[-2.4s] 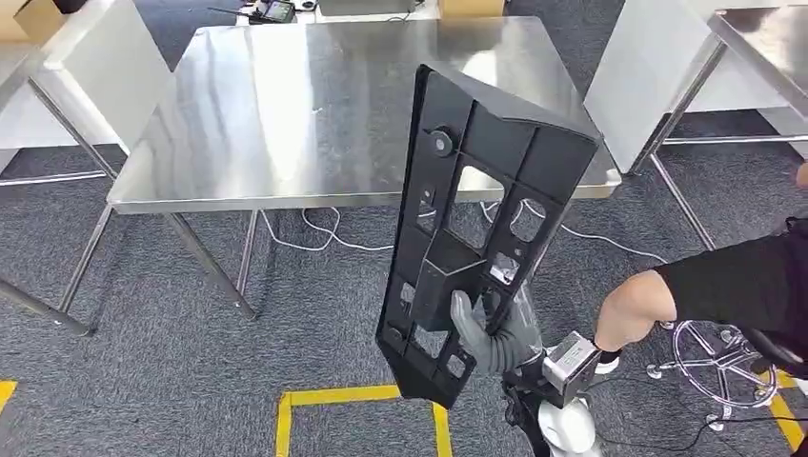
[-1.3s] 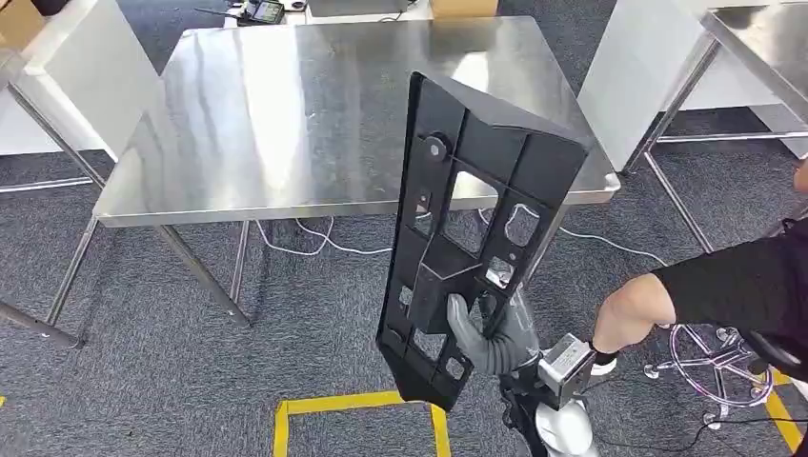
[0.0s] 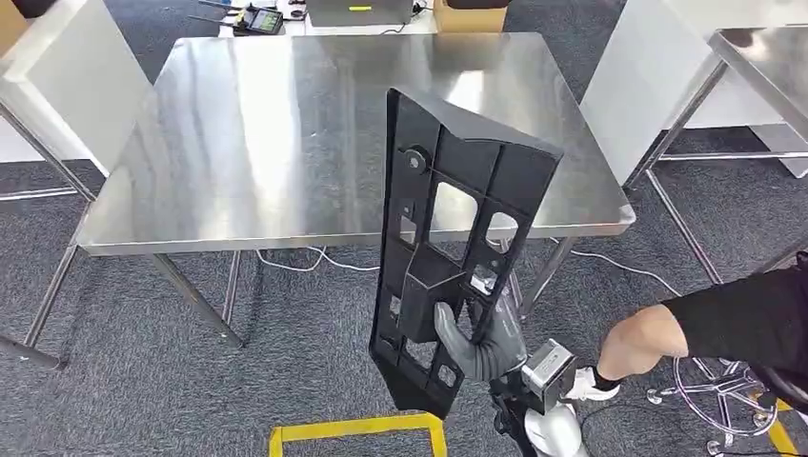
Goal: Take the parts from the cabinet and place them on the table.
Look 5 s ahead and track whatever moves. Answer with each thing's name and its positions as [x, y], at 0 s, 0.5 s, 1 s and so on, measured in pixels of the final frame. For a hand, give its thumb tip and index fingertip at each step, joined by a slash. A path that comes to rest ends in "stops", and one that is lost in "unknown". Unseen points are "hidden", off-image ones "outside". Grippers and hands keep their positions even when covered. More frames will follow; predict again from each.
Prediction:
black plastic license plate bracket: [452, 249] [448, 237] [447, 241] [446, 235] [441, 237] [401, 133] [341, 82] [360, 183] [398, 231] [399, 236] [401, 237]
gray five-fingered robot hand: [442, 306]/[482, 279] [437, 295]/[478, 269] [436, 299]/[477, 271] [434, 292]/[475, 265] [432, 294]/[471, 268] [415, 211]/[444, 181] [374, 141]/[383, 106] [346, 189]/[338, 164] [377, 231]/[376, 206] [368, 218]/[369, 173] [342, 186]/[349, 124]

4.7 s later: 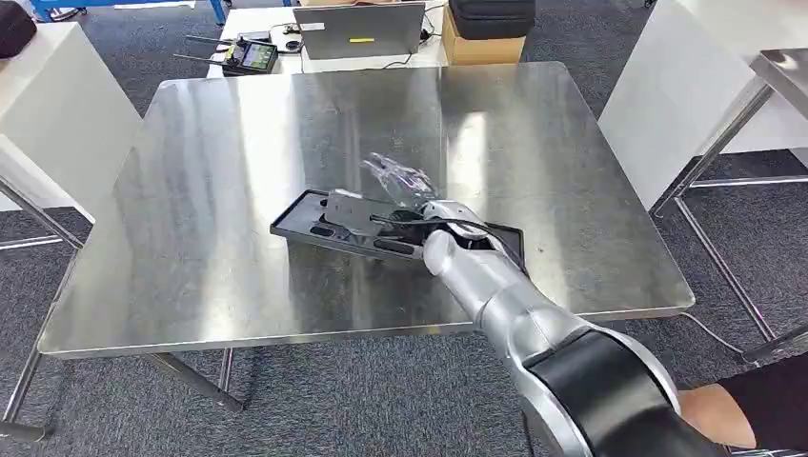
black plastic license plate bracket: [400, 237] [401, 237] [404, 237] [407, 236] [407, 232] [398, 212] [389, 193] [383, 172] [391, 148] [397, 125] [398, 103]
gray five-fingered robot hand: [364, 212]/[366, 160] [328, 169]/[337, 100] [439, 233]/[411, 138] [549, 296]/[485, 177] [638, 347]/[547, 210] [643, 345]/[562, 218] [647, 343]/[577, 226] [647, 354]/[591, 250] [633, 412]/[604, 339] [624, 447]/[612, 393] outside
human hand on the left: outside outside outside outside outside outside outside outside outside [650, 227]/[655, 230] [646, 209]/[650, 208]

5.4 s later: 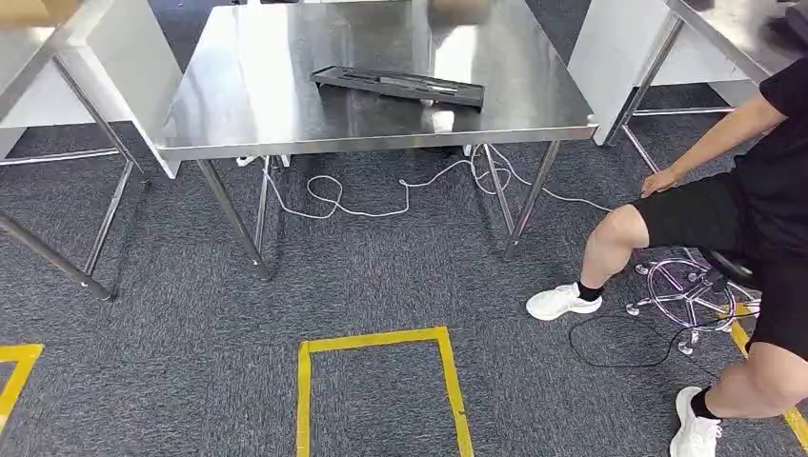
black plastic license plate bracket: [399, 86] [423, 64] [401, 53] [405, 36] [408, 19] [421, 6] [427, 2] [427, 1] hidden hidden hidden
human hand on the left: [643, 194]/[645, 191] [654, 181]/[655, 177] [630, 153]/[629, 148] [625, 134]/[623, 129] [619, 115]/[618, 111] [623, 101]/[620, 99] [623, 93]/[621, 89] [615, 88]/[612, 84] [562, 75]/[560, 72] [485, 62]/[482, 59] [411, 57]/[408, 55]
human hand on the right: outside outside outside outside [781, 211]/[790, 215] [781, 204]/[790, 208] [779, 192]/[787, 196] [770, 186]/[777, 190] [710, 161]/[717, 166] [624, 130]/[631, 134] [550, 109]/[556, 113]

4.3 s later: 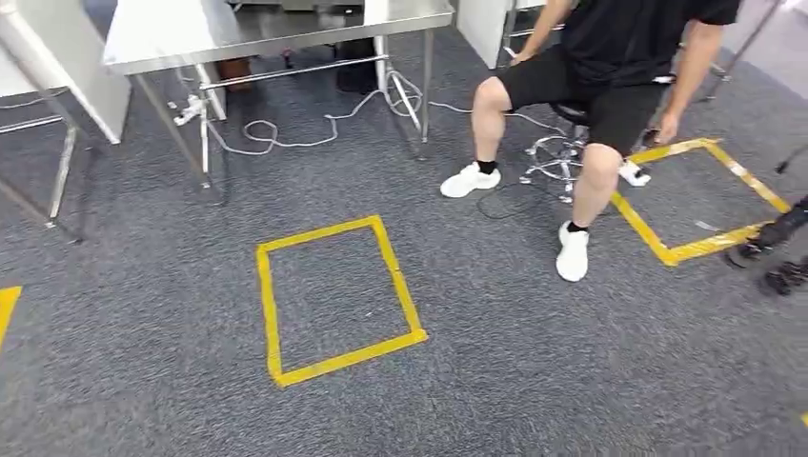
human hand on the left: [514, 66]/[511, 62] [441, 57]/[437, 54] [367, 58]/[364, 56] [294, 59]/[290, 57] [218, 76]/[213, 74] [131, 98]/[126, 97] outside outside outside outside outside
human hand on the right: [655, 140]/[663, 144] [578, 115]/[585, 119] [507, 101]/[513, 105] [436, 87]/[441, 91] [362, 88]/[369, 91] [291, 92]/[297, 93] [214, 107]/[221, 108] [131, 133]/[138, 134] [32, 181]/[41, 183] outside outside

